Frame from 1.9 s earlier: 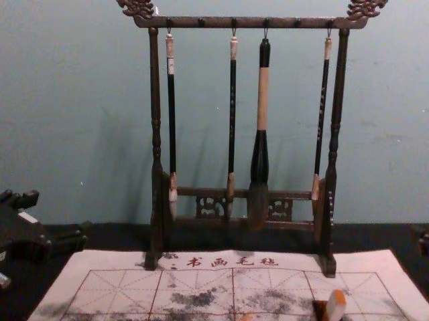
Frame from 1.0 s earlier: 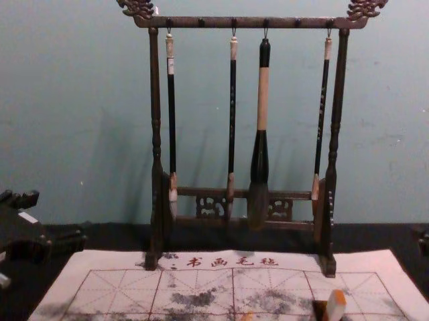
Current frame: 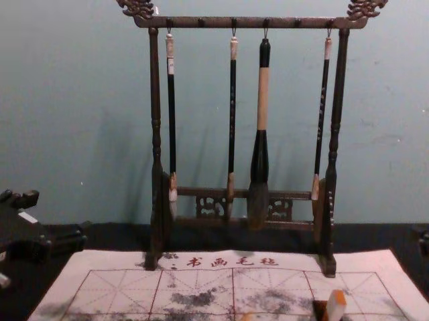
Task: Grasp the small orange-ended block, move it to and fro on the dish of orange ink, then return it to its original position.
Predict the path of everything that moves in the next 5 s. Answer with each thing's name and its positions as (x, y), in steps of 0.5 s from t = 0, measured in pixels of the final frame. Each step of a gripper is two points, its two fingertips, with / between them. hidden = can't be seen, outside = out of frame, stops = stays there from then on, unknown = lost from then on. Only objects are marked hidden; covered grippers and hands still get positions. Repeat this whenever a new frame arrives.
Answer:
robot's right gripper: (417, 230)/outside (417, 230)/outside (421, 253)/outside outside outside/(409, 301) outside/(379, 297) (314, 312)/(368, 285) (312, 311)/(366, 284) (315, 308)/(362, 285) (329, 302)/(350, 291) (337, 299)/(346, 295)

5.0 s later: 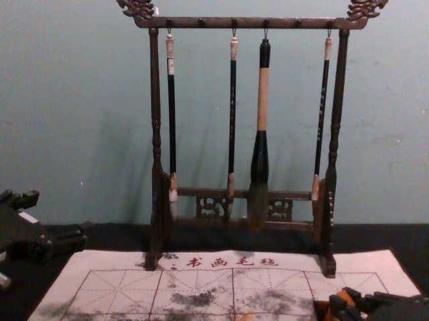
small orange-ended block: (339, 310) (338, 309) (345, 288) (356, 254) (328, 233) (277, 255) (252, 285) (239, 294) (235, 298) (234, 301) (236, 303)
robot's right gripper: (337, 299)/(346, 295) (338, 299)/(346, 295) (342, 278)/(350, 274) (359, 232)/(367, 228) (334, 209)/(341, 206) (278, 232)/(284, 228) (250, 263)/(255, 257) (235, 275)/(240, 269) (229, 281)/(235, 274) (230, 287)/(236, 281) (231, 291)/(237, 285)

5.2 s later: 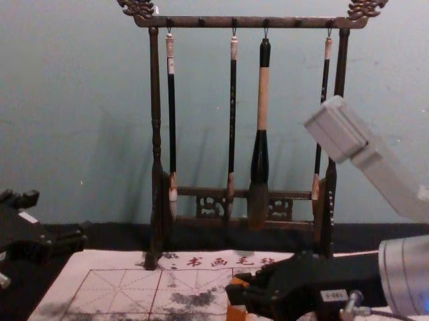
small orange-ended block: (237, 304) (245, 304) (243, 309) (241, 314) (231, 315) (225, 311) (226, 306) (241, 302) (251, 300) (260, 306) (260, 312)
robot's right gripper: (233, 290)/(238, 284) (240, 292)/(246, 285) (247, 301)/(251, 294) (240, 313)/(245, 305) (225, 317)/(231, 309) (216, 307)/(222, 300) (224, 296)/(230, 289) (242, 289)/(247, 283) (251, 284)/(256, 278) (260, 295)/(265, 289) (256, 309)/(260, 302)

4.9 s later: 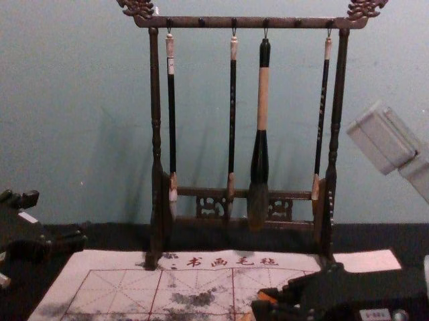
small orange-ended block: (263, 311) (250, 316) (236, 315) (227, 312) (230, 308) (238, 305) (249, 304) (259, 307) (262, 311) (254, 313) (246, 315)
robot's right gripper: (258, 307)/(263, 299) (244, 317)/(249, 309) (230, 316)/(236, 308) (221, 309)/(226, 301) (226, 300)/(231, 293) (234, 291)/(240, 284) (247, 291)/(252, 284) (257, 298)/(262, 291) (260, 308)/(265, 300) (255, 313)/(260, 305) (241, 316)/(246, 308)

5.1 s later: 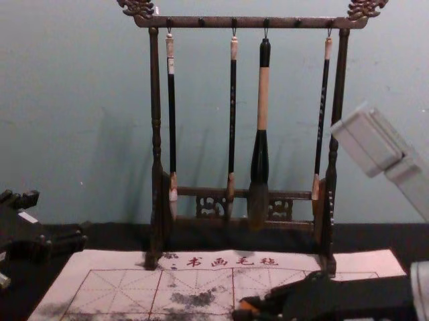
small orange-ended block: (245, 316) (234, 315) (229, 312) (229, 308) (236, 304) (249, 297) (286, 261) (318, 237) (334, 255) (342, 270) (340, 282)
robot's right gripper: (238, 316)/(243, 309) (227, 316)/(233, 308) (224, 307)/(230, 300) (227, 299)/(233, 293) (236, 290)/(242, 284) (245, 288)/(250, 282) (277, 234)/(283, 229) (335, 214)/(341, 211) (351, 235)/(357, 231) (345, 250)/(351, 246) (344, 259)/(350, 256)

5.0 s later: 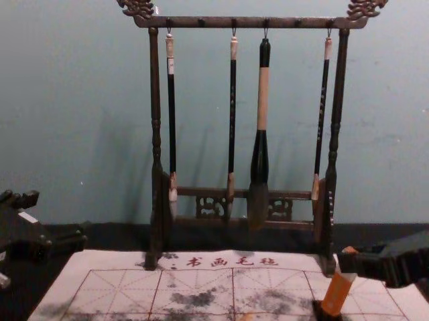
small orange-ended block: (340, 282) (343, 287) (342, 293) (339, 302) (337, 306) (337, 310) stops
robot's right gripper: (344, 259)/(350, 256) (346, 265)/(353, 261) (346, 272)/(352, 268) (339, 288)/(346, 284) (337, 291)/(344, 287) (329, 294)/(347, 282) (319, 300)/(357, 276) (325, 245)/(369, 224) (376, 257)/outside stops

